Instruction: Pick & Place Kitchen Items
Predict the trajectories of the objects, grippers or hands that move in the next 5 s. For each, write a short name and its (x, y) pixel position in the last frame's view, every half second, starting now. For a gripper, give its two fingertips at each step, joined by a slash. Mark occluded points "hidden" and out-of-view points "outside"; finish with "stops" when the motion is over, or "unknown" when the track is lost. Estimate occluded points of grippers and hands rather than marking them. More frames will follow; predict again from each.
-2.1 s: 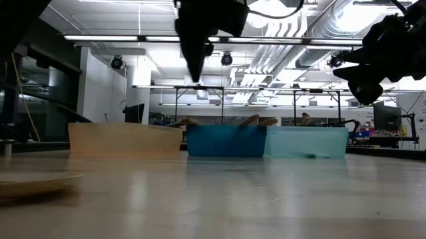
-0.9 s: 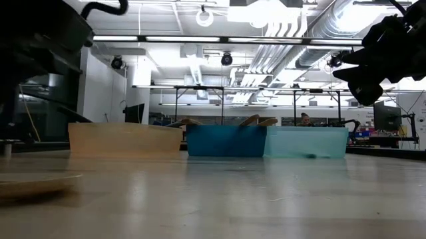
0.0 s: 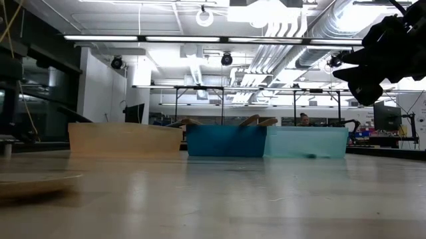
wooden slotted spoon: (20, 188) (20, 188) (20, 188) (20, 188) (16, 190) (15, 190) (68, 147) (120, 105) (168, 82) (197, 96) (212, 108)
robot's left gripper: outside outside outside outside outside outside outside (97, 95)/(92, 89) (181, 83)/(184, 78) (202, 99)/(206, 96) (216, 111)/(220, 108)

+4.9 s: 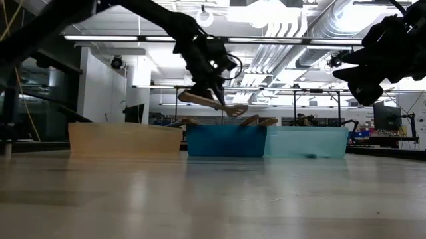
wooden slotted spoon: (214, 104) (208, 121) (206, 123) (207, 128) (211, 132) (222, 134) (229, 135) stops
robot's left gripper: (216, 108)/(219, 105) (210, 125)/(214, 123) (208, 127)/(212, 125) (212, 131)/(216, 129) (210, 132)/(221, 127) (216, 124)/(216, 124) (215, 124)/(220, 121) (217, 124)/(225, 119) (248, 98)/(255, 94) (259, 71)/(265, 65) (202, 58)/(201, 49)

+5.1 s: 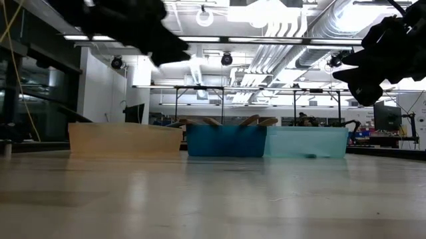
robot's left gripper: (190, 56)/(188, 46) (140, 62)/(134, 49) (117, 74)/(108, 61) (111, 82)/(101, 70) (111, 76)/(101, 65) stops

